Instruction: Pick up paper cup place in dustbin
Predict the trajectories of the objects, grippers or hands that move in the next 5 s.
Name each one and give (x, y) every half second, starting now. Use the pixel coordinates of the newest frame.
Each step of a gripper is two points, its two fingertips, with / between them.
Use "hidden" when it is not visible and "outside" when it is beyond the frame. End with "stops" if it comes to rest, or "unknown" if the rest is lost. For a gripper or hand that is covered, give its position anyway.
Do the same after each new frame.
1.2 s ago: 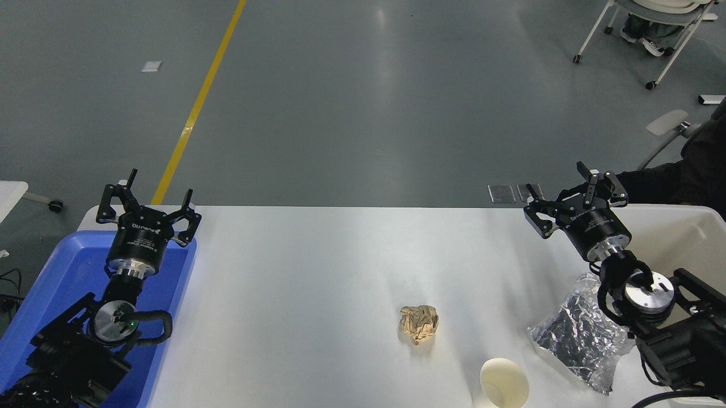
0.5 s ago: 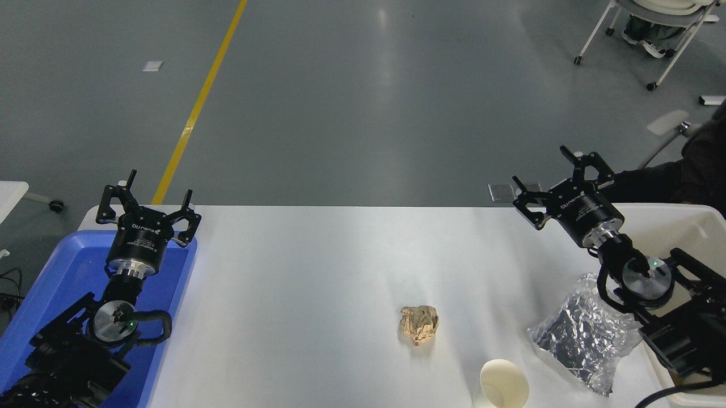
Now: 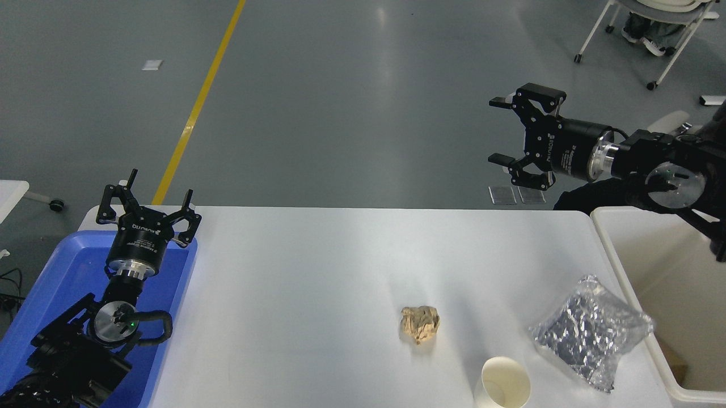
white paper cup: (501, 385) (501, 385) (501, 385) (501, 385) (501, 385) (501, 385) (501, 385) (503, 378) (506, 369) (545, 294) (588, 203)
robot's right gripper: (491, 106)/(490, 157) (456, 193)/(505, 207) (449, 202)/(513, 202) (540, 258)/(606, 263) (564, 348)/(625, 362) (514, 366)/(564, 382) (497, 384)/(535, 397) (518, 399)/(518, 399) (527, 379)/(527, 379) (576, 294)/(576, 294) (604, 204)/(604, 204)

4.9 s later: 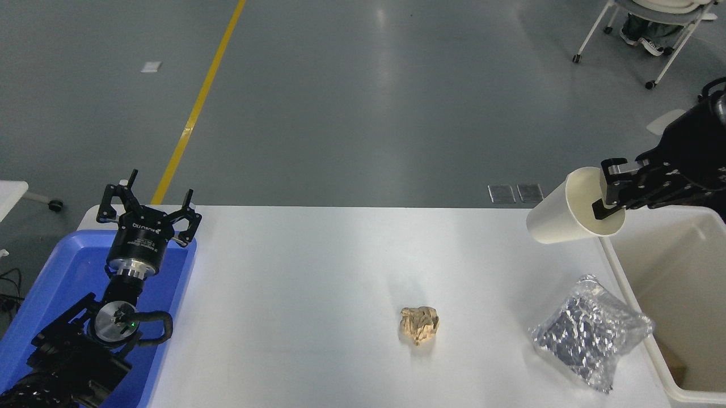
white paper cup: (575, 207) (656, 180) (720, 203) hidden (708, 275) (708, 274) (707, 273) (702, 274) hidden hidden hidden
robot's right gripper: (603, 211)/(603, 211) (688, 183)/(688, 183) outside outside (723, 289)/(723, 289) outside outside (717, 264)/outside (689, 244)/outside (566, 224)/(615, 244) (448, 220)/(510, 227)

